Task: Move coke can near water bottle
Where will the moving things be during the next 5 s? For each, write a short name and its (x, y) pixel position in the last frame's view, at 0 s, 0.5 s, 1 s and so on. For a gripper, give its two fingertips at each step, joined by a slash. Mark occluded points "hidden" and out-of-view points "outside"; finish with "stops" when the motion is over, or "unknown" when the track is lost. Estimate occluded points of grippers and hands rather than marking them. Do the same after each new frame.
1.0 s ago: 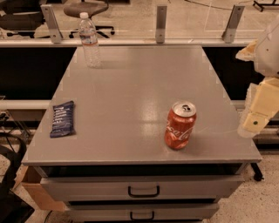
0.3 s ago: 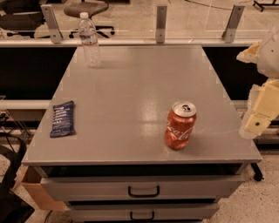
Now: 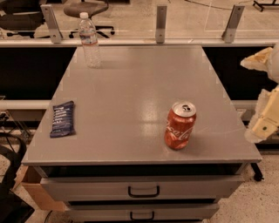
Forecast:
red coke can: (180, 126) (180, 126) (180, 126) (180, 126) (180, 126) (180, 126) (180, 126) (180, 128) (179, 126) (178, 125) (175, 104)
cream two-finger gripper: (242, 64)/(248, 137) (244, 73)/(248, 140) (240, 78)/(240, 140) (231, 82)/(229, 142) (221, 89)/(218, 150) (206, 92)/(204, 156) (186, 98)/(183, 146) (182, 106)/(179, 135) (181, 105)/(178, 133) (180, 104)/(176, 133) (176, 84)/(173, 109)

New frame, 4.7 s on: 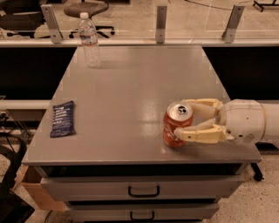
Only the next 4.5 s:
red coke can: (177, 125) (174, 94) (165, 70) (152, 54) (136, 51) (122, 50) (116, 52) (109, 54) (106, 55) (105, 55)
cream two-finger gripper: (179, 104)/(176, 132) (175, 75)/(171, 98) (165, 52)/(160, 70) (151, 39)/(146, 52) (135, 37)/(128, 48) (122, 37)/(115, 46) (115, 39)/(108, 48) (109, 42)/(102, 50) (105, 43)/(99, 51) (105, 43)/(98, 51)

